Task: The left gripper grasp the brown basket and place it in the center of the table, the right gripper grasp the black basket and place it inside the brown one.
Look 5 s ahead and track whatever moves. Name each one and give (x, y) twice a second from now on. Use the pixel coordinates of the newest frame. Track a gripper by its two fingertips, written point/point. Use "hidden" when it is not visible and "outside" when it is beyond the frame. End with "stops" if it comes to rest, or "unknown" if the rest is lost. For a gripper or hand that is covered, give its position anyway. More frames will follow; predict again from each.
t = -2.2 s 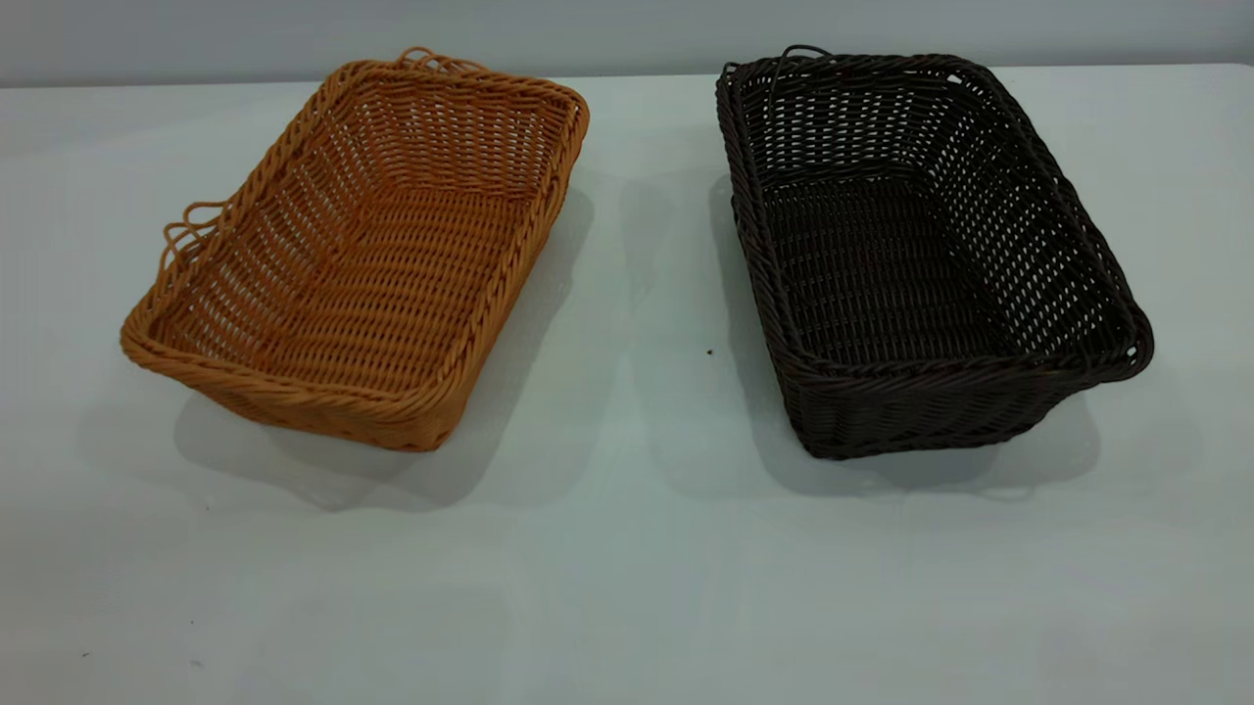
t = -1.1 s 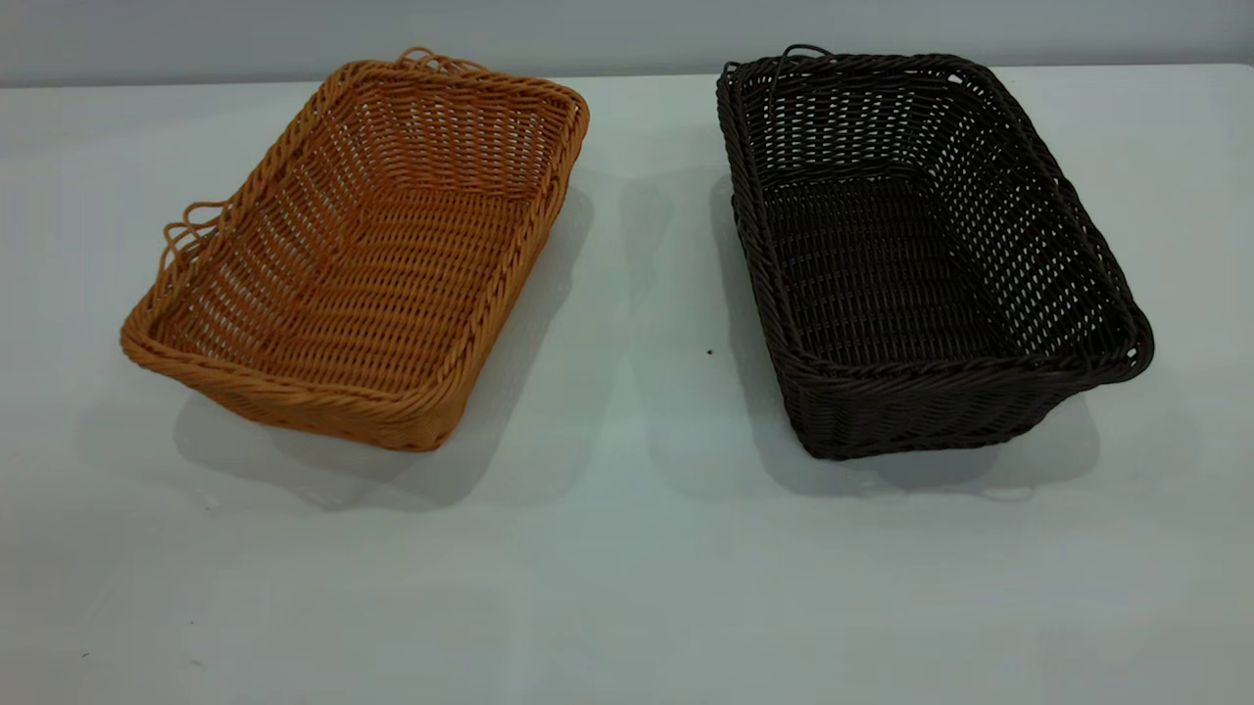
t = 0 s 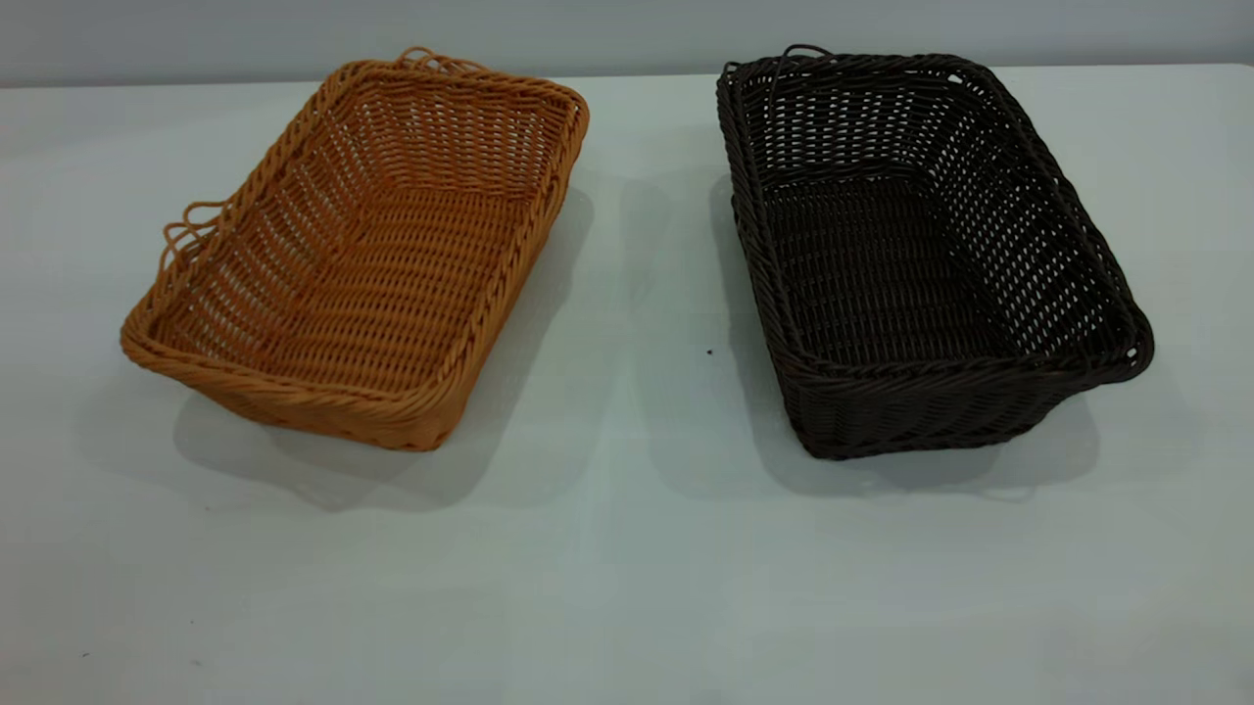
brown wicker basket: (361, 253) (361, 253) (361, 253) (361, 253) (361, 253) (361, 253) (364, 252) (370, 251) (380, 241) (491, 284) (554, 323)
black wicker basket: (923, 255) (923, 255) (923, 255) (923, 255) (923, 255) (923, 255) (924, 257) (927, 262) (946, 188) (974, 18) (972, 4)
robot's left gripper: outside outside outside outside outside (98, 110)/(181, 116) (221, 253)/(289, 257) (261, 276)/(285, 278) (280, 259)/(290, 261) (436, 224)/(440, 233) (521, 232)/(521, 243)
robot's right gripper: outside (1089, 217)/(1173, 243) (804, 307)/(890, 394) (831, 324)/(884, 411) (910, 396)/(956, 478) (942, 396)/(986, 475) (940, 396)/(984, 474) (964, 428)/(976, 449) (1047, 306)/(1054, 317) outside outside

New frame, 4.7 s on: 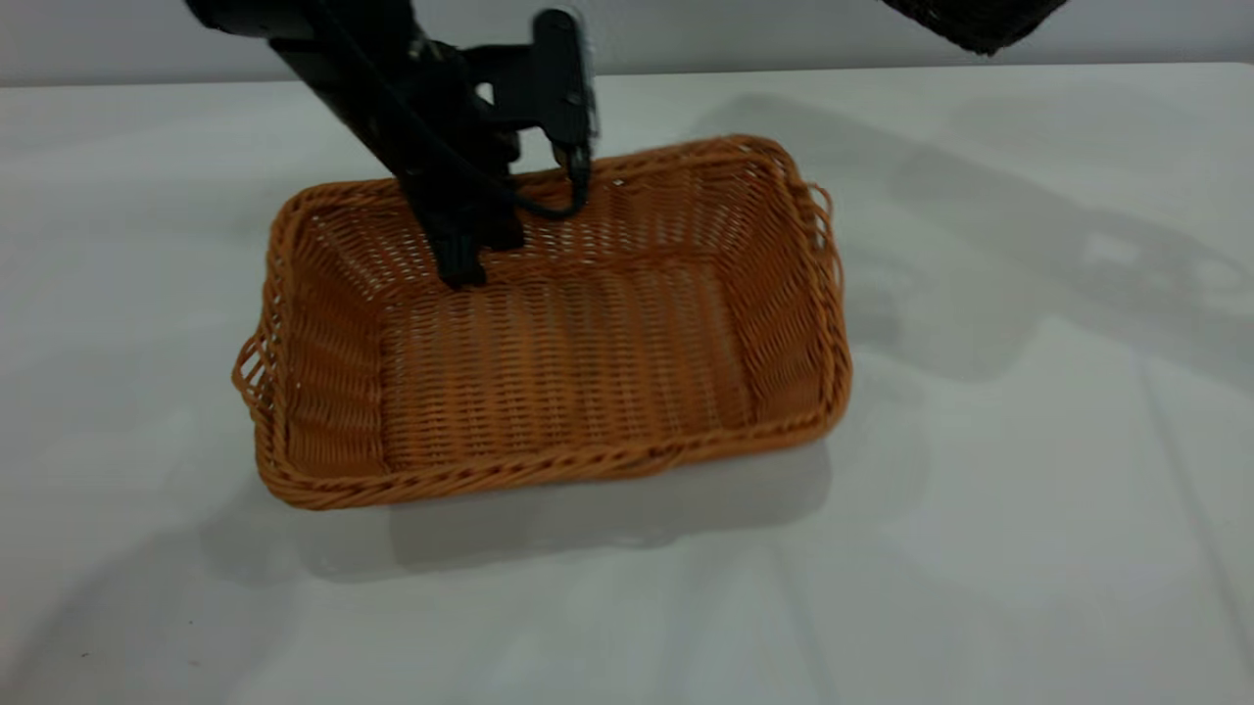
brown wicker basket: (553, 323) (555, 322) (578, 302) (600, 282) (600, 282) (600, 282) (606, 286) (625, 293) (643, 300) stops
black wicker basket: (972, 4) (973, 4) (994, 3) (1006, 4) (793, 54) (589, 104) (609, 160) (631, 210) (643, 233) stops
robot's left gripper: (511, 234)/(512, 245) (524, 223)/(525, 238) (568, 140)/(574, 202) (572, 102)/(582, 167) outside outside outside outside outside outside outside
robot's right gripper: outside outside outside outside outside (836, 119)/(848, 127) (834, 216)/(846, 222) (868, 240)/(883, 245) (834, 158)/(905, 177) outside outside

